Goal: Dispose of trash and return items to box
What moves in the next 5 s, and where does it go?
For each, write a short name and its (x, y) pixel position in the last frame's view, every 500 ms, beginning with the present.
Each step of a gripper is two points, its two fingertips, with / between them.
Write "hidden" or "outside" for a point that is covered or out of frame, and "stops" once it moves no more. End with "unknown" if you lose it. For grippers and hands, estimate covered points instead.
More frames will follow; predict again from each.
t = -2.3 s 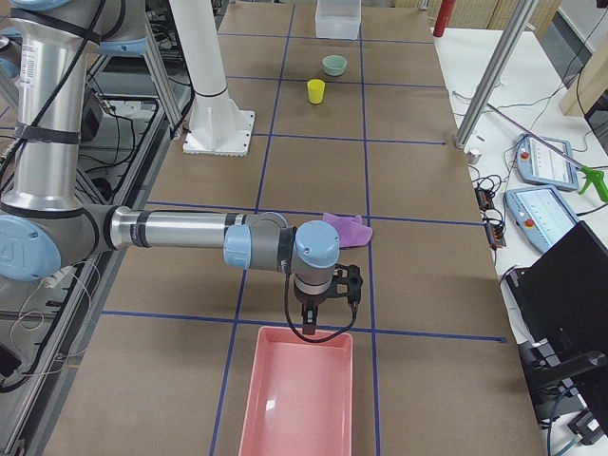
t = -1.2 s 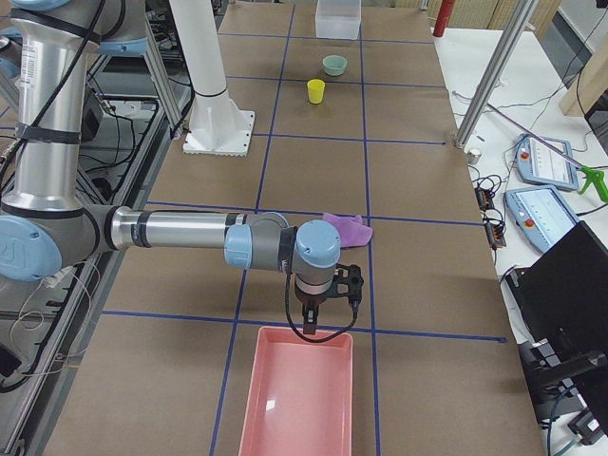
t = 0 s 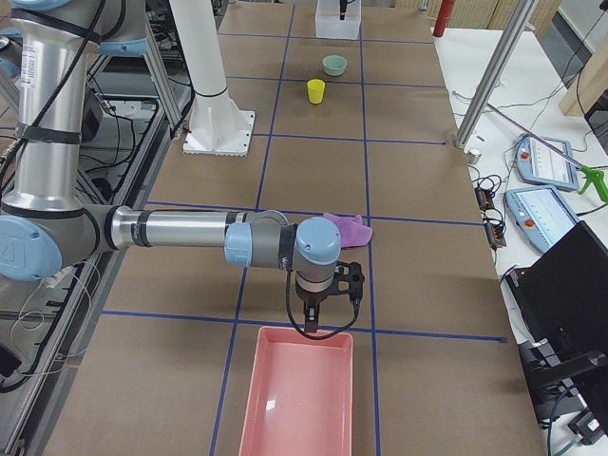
pale green bowl: (334, 65) (334, 65) (334, 65) (336, 59) (338, 49) (341, 39) hidden hidden hidden hidden (342, 17)
robot's left gripper: (341, 18)/(341, 26) (337, 45)/(338, 55) (338, 65)/(339, 74) (339, 73)/(340, 79) (338, 72)/(338, 73) (342, 44)/(342, 44) (350, 12)/(350, 13) (347, 5)/(347, 5) (344, 9)/(344, 10) (343, 20)/(343, 20) (343, 25)/(343, 26)

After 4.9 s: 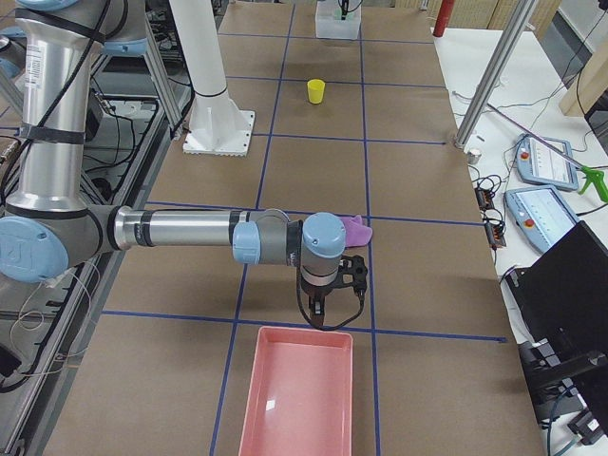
pale green bowl: (342, 16) (342, 27) stops
yellow cup: (315, 91) (315, 91) (315, 91) (315, 91) (315, 91) (315, 91) (315, 91) (318, 83) (325, 64) (332, 45) (341, 20)
robot's left gripper: (343, 25)/(343, 25) (345, 22)/(345, 26) (345, 10)/(345, 16) (334, 35)/(335, 41) (318, 70)/(318, 78) (317, 83)/(317, 92) (317, 91)/(316, 99) (316, 96)/(316, 97) (322, 83)/(322, 83) (331, 51)/(331, 52) (339, 25)/(339, 25)
robot's right gripper: (314, 288)/(316, 321) (314, 288)/(316, 321) (315, 288)/(316, 321) (314, 288)/(316, 321) (314, 288)/(316, 321) (314, 288)/(315, 321) (314, 289)/(315, 322) (314, 289)/(315, 323) (321, 282)/(321, 314) (336, 254)/(334, 282) (335, 230)/(331, 255)

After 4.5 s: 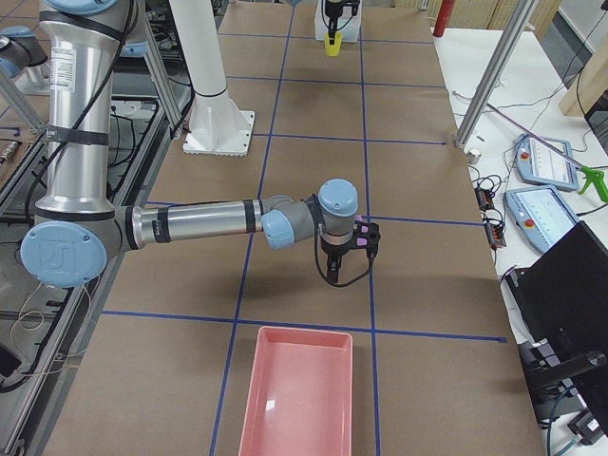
yellow cup: (333, 44) (341, 19) (344, 11) (347, 4) (346, 1) (342, 1) (341, 5) (340, 8) stops
purple cloth: (346, 231) (346, 231) (346, 231) (346, 231) (349, 224) (350, 216) (340, 221) (328, 232) (305, 280) (283, 329) (283, 370)
robot's left gripper: (331, 49)/(331, 50) (339, 23)/(339, 24) (344, 13)/(344, 14) (346, 6)/(346, 6) (343, 1)/(342, 1) (338, 2)/(337, 2) (336, 11)/(336, 11) (337, 13)/(337, 13) (344, 12)/(342, 15) (356, 6)/(352, 13) (360, 3)/(356, 11)
robot's right gripper: (336, 252)/(334, 281) (336, 229)/(332, 254) (341, 214)/(338, 237) (346, 218)/(344, 233) (350, 217)/(350, 218) (352, 196)/(352, 197) (340, 198)/(340, 199) (329, 214)/(329, 215) (307, 250)/(307, 251) (282, 317)/(282, 318) (273, 367)/(273, 368)

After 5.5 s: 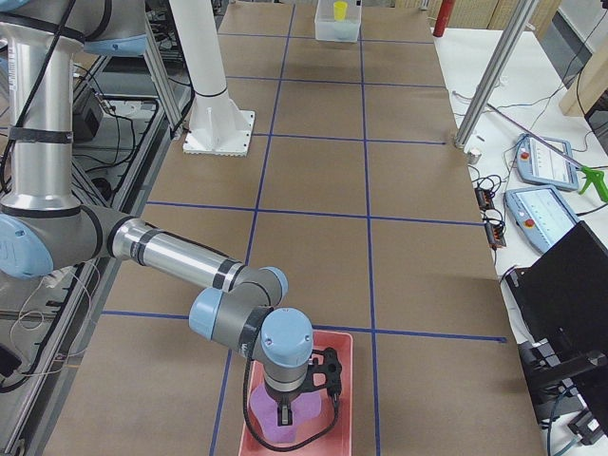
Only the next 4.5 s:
purple cloth: (284, 410) (289, 415) (293, 420) stops
robot's left gripper: (362, 3)/(358, 10) outside/(360, 8) outside/(360, 2) outside/(353, 3) outside/(346, 5) stops
robot's right gripper: (284, 402)/(284, 405) (295, 386)/(296, 417) (322, 326)/(324, 366) (338, 283)/(339, 317) (341, 269)/(342, 301) stops

